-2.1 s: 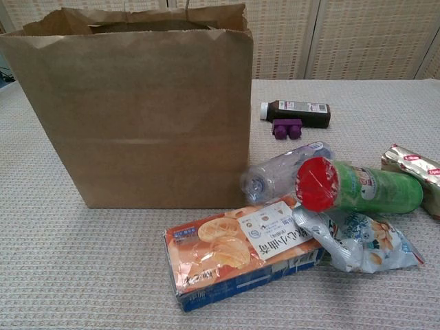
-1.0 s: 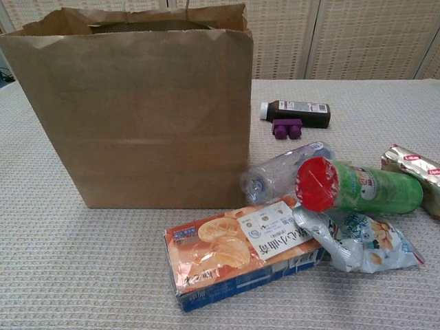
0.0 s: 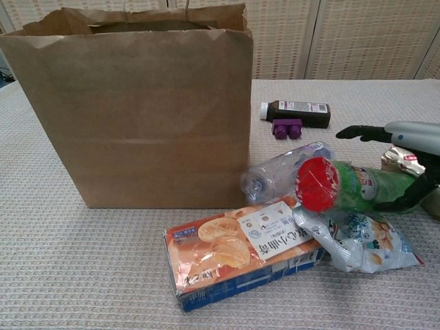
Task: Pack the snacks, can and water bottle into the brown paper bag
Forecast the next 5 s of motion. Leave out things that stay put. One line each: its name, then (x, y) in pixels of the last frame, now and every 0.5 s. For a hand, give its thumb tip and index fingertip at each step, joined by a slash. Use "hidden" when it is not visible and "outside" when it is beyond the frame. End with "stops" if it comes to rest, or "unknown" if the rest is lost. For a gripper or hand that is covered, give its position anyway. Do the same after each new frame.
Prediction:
green chip can with red lid: (359, 187) (359, 187) (377, 151) (397, 96) hidden hidden (188, 5) (196, 11) (206, 16) hidden hidden
gold Lipton packet: (419, 178) (419, 178) (406, 197) stops
five-fingered robot hand: (373, 208)/(336, 136) (353, 229)/(319, 157) (361, 178)/(361, 115) (379, 123)/(392, 56) outside outside outside outside outside outside outside

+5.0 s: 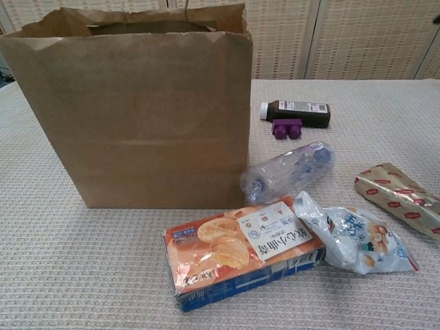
gold Lipton packet: (404, 199) (404, 199) (403, 196) (406, 179) (416, 106) (415, 24) hidden (196, 12) hidden hidden hidden
five-fingered robot hand: outside (435, 205)/(425, 130) (418, 221)/(397, 159) (426, 190)/(414, 163) (439, 172)/(433, 138) outside outside (201, 7)/(206, 0) outside outside outside

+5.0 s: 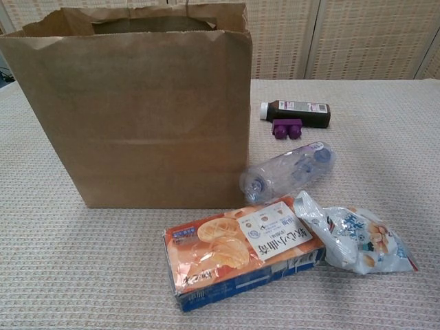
clear plastic water bottle: (287, 173) (287, 173) (287, 173) (287, 173) (312, 142) (356, 62) hidden hidden (190, 14) (193, 36) hidden
five-fingered robot hand: outside (390, 132)/(351, 60) (327, 182)/(287, 118) (303, 203)/(264, 140) (310, 168)/(301, 117) (341, 98)/(359, 38) outside outside outside outside outside

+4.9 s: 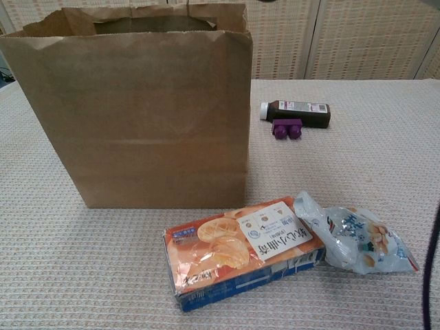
white and blue snack bag: (356, 237) (356, 237) (356, 237) (354, 235) (377, 151) (413, 51) hidden hidden hidden hidden hidden
five-fingered robot hand: outside (415, 131)/(364, 56) (404, 244)/(334, 167) (373, 268)/(320, 201) (376, 171)/(368, 119) (402, 74)/(411, 14) outside outside outside outside (360, 75)/(322, 1)

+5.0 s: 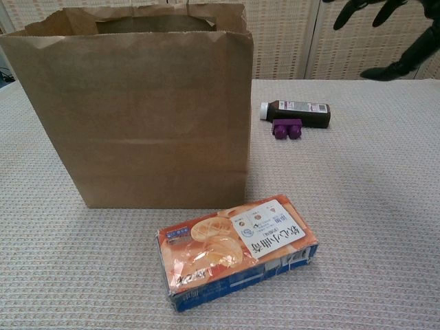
orange and blue cookie box: (235, 251) (235, 251) (235, 251) (235, 251) (235, 251) (247, 246) (363, 116) (430, 2) hidden (182, 1) (174, 13)
five-fingered robot hand: (360, 75)/(322, 1) (382, 224)/(297, 153) (325, 276)/(245, 199) (287, 274)/(228, 197) (256, 281)/(209, 205) (261, 269)/(225, 202) (331, 217)/(289, 147) outside outside outside (153, 13)/(165, 0)

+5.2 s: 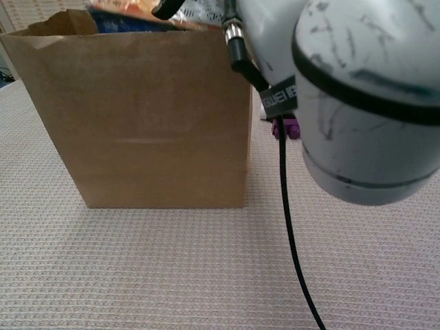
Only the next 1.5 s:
five-fingered robot hand: (153, 13)/(165, 0) outside (388, 14)/(361, 0) outside

